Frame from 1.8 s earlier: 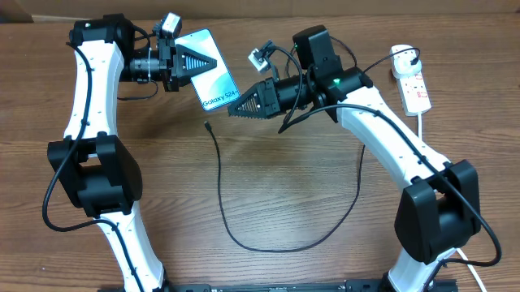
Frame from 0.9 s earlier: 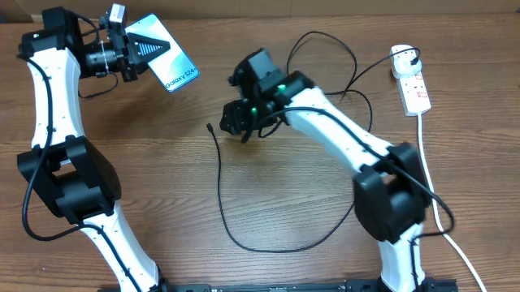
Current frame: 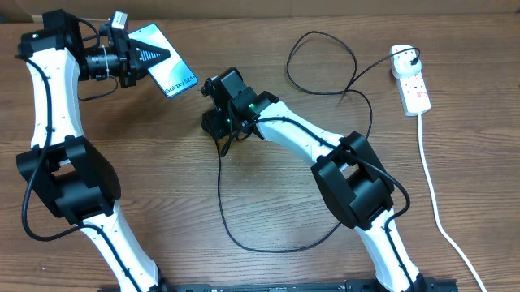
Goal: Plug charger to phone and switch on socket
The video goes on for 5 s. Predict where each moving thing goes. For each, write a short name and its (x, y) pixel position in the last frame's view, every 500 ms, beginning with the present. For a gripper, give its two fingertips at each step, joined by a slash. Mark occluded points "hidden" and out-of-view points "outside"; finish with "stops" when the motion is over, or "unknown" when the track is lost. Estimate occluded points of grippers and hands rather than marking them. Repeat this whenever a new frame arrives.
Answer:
blue-screen Galaxy phone: (162, 61) (162, 61) (162, 61) (162, 62) (162, 62) (177, 63) (192, 62) (180, 54) (184, 54) (187, 53) (189, 53)
black charging cable plug: hidden hidden hidden hidden (223, 144) (209, 125) (208, 121) (216, 100) stops
robot's left gripper: (169, 55)/(169, 55) (168, 56)/(168, 56) (168, 56)/(168, 56) (169, 57)/(169, 57) (169, 57)/(169, 57) (183, 57)/(183, 57) (197, 56)/(197, 55) (187, 47)/(187, 47) (193, 48)/(193, 48) (199, 48)/(199, 48) (199, 46)/(199, 46)
robot's right gripper: (206, 126)/(219, 119) (207, 130)/(218, 124) (208, 132)/(218, 126) (218, 129)/(218, 129) (221, 146)/(221, 146) (212, 123)/(212, 123) (214, 124)/(214, 124) (221, 106)/(221, 106) stops

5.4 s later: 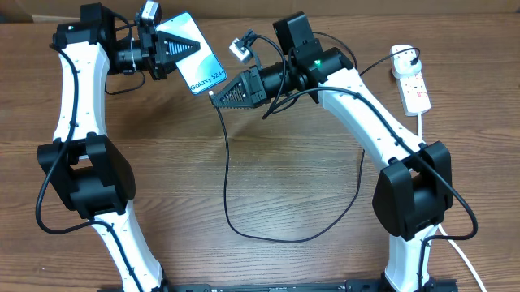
blue-screen Galaxy phone: (191, 53) (191, 54) (191, 55) (191, 55) (191, 55) (191, 54) (190, 53) (190, 55) (191, 56) (192, 58) (196, 78)
black charging cable plug: (214, 97) (215, 96) (214, 95) (214, 95) (214, 95) (214, 94) (213, 93) (214, 95) (214, 96) (214, 98) (210, 119)
robot's left gripper: (199, 47)/(199, 47) (199, 48)/(199, 48) (199, 48)/(199, 48) (199, 49)/(199, 48) (199, 48)/(199, 48) (199, 47)/(199, 47) (198, 46)/(198, 46) (198, 49)/(198, 49) (200, 50)/(200, 49) (201, 53)/(201, 53) (208, 73)/(208, 72)
robot's right gripper: (218, 103)/(218, 103) (220, 102)/(220, 102) (219, 101)/(219, 101) (219, 100)/(219, 100) (219, 100)/(219, 100) (219, 100)/(219, 100) (217, 97)/(217, 97) (217, 96)/(217, 96) (218, 95)/(218, 95) (219, 93)/(221, 94) (256, 87)/(266, 92)

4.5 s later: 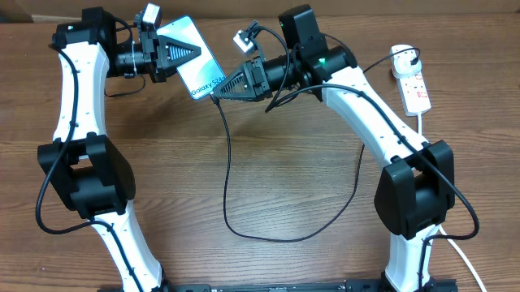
blue-screen Galaxy phone: (192, 58) (196, 78) (198, 101) (201, 119) (199, 131) (203, 134) (209, 135) (213, 135) stops
black charging cable plug: (214, 98) (210, 119) (204, 140) (206, 157) (203, 167) (206, 169) (211, 169) (215, 169) stops
robot's left gripper: (201, 53)/(201, 53) (208, 73)/(208, 72) (203, 100)/(203, 100) (207, 118)/(207, 118) (205, 129)/(205, 129) (204, 134)/(206, 133) (201, 136)/(207, 135) (199, 137)/(206, 136) (177, 117)/(196, 112) (128, 69)/(161, 62) (103, 97)/(140, 85)
robot's right gripper: (219, 93)/(221, 94) (256, 87)/(266, 92) (272, 97)/(290, 100) (274, 99)/(292, 102) (274, 99)/(292, 103) (274, 99)/(292, 103) (274, 99)/(292, 103) (274, 100)/(292, 103) (272, 100)/(297, 104) (318, 84)/(354, 86) (370, 92)/(413, 102)

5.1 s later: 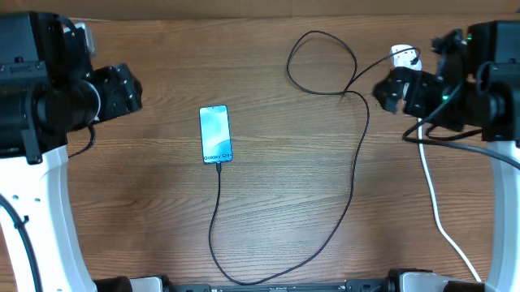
robot's left gripper: (99, 105)/(136, 91) (81, 138)/(134, 115) (86, 139)/(138, 117) stops
robot's right gripper: (381, 94)/(424, 107) (442, 97)/(487, 124) (452, 79)/(489, 107) (447, 68)/(479, 94) (442, 64)/(471, 89) (436, 69)/(463, 94) (425, 76)/(451, 99) (423, 76)/(448, 100) (422, 78)/(447, 102) (420, 77)/(445, 100) (419, 78)/(443, 101)

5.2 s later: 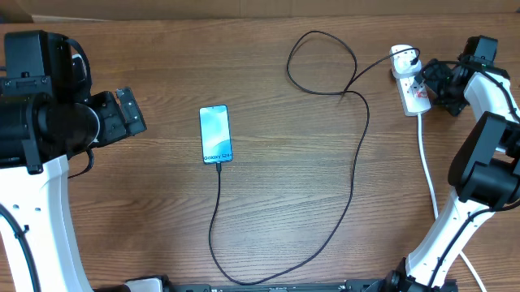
robot's right gripper: (418, 79)/(443, 102) (414, 85)/(440, 108) (454, 56)/(482, 83) (434, 75)/(460, 99) (418, 78)/(444, 100) (420, 77)/(444, 100) (421, 76)/(445, 100) (421, 77)/(446, 101) stops

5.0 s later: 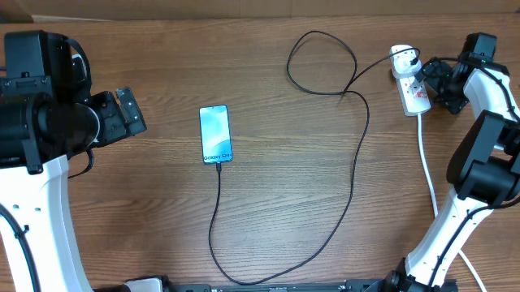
robot's left gripper: (86, 139)/(138, 117) (87, 139)/(138, 117) (86, 139)/(138, 117) (86, 139)/(138, 117) (86, 139)/(138, 117) (86, 139)/(138, 117) (86, 139)/(138, 117) (86, 139)/(138, 117) (86, 139)/(138, 117) (86, 139)/(138, 117) (79, 155)/(132, 133)
robot's right gripper: (418, 79)/(443, 102) (410, 85)/(436, 108) (440, 73)/(475, 97) (437, 118)/(487, 138) (441, 141)/(495, 159) (408, 120)/(463, 115) (380, 156)/(426, 147) (360, 167)/(401, 157) (357, 170)/(396, 160) stops

